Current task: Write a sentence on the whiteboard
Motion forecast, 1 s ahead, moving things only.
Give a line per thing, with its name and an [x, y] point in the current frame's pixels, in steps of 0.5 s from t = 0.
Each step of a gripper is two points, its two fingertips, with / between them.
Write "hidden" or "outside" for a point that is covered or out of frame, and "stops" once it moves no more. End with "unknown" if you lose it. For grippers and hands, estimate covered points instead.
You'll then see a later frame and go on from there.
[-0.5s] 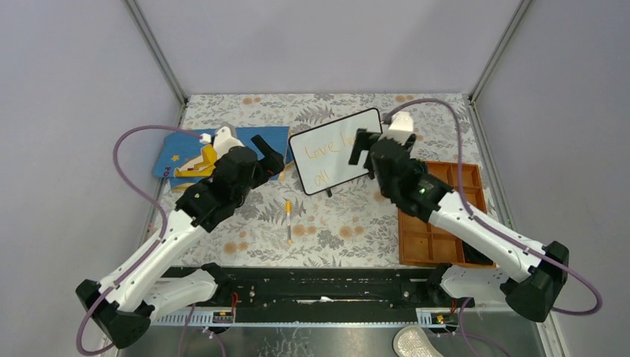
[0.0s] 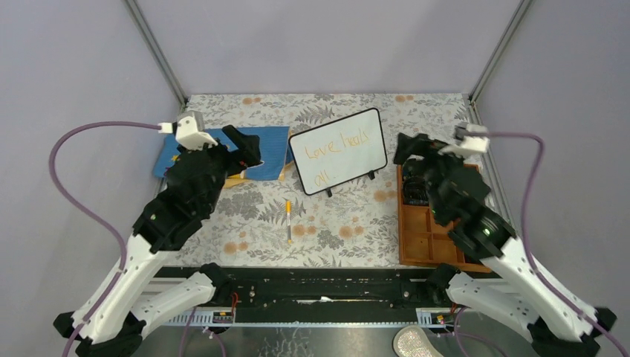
robot's right gripper: [400, 133]/[433, 139] [394, 139]/[427, 141] [388, 143]/[419, 147]

